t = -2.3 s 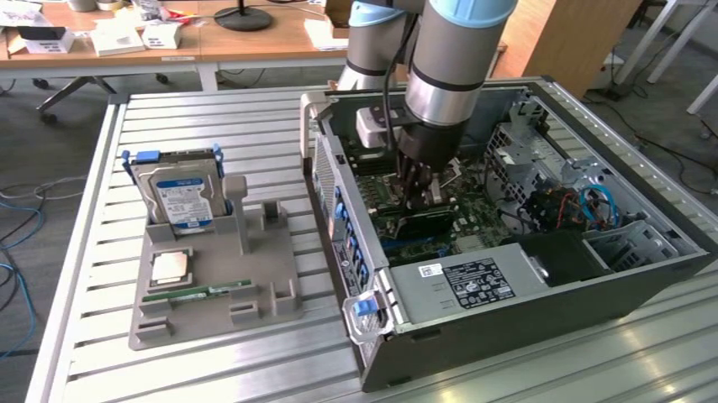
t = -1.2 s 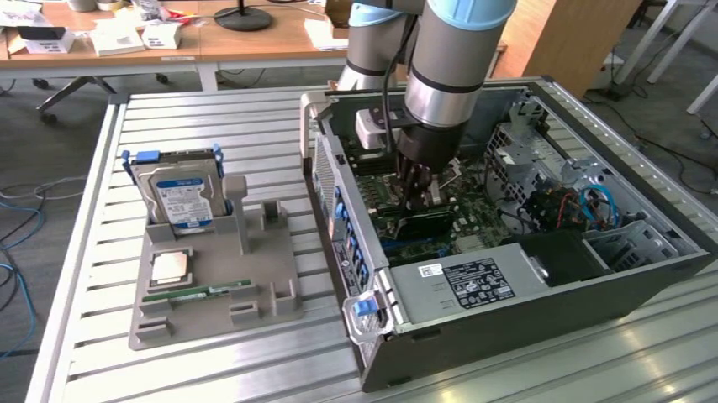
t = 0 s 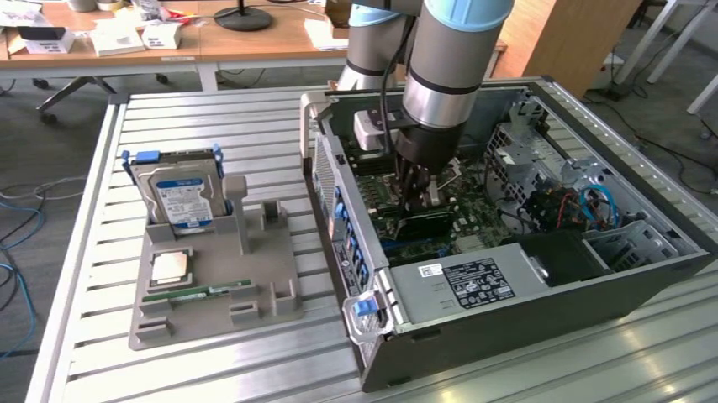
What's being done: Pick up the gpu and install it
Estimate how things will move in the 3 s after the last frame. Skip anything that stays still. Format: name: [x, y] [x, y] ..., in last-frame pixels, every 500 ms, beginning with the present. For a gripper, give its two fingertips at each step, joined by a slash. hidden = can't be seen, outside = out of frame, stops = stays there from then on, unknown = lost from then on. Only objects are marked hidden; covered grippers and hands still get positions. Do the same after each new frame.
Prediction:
gripper: [405, 212]/[405, 212] [405, 212]/[405, 212] [404, 212]/[404, 213] [406, 208]/[406, 208] [408, 200]/[408, 201] [410, 195]/[410, 195] [411, 189]/[411, 190]

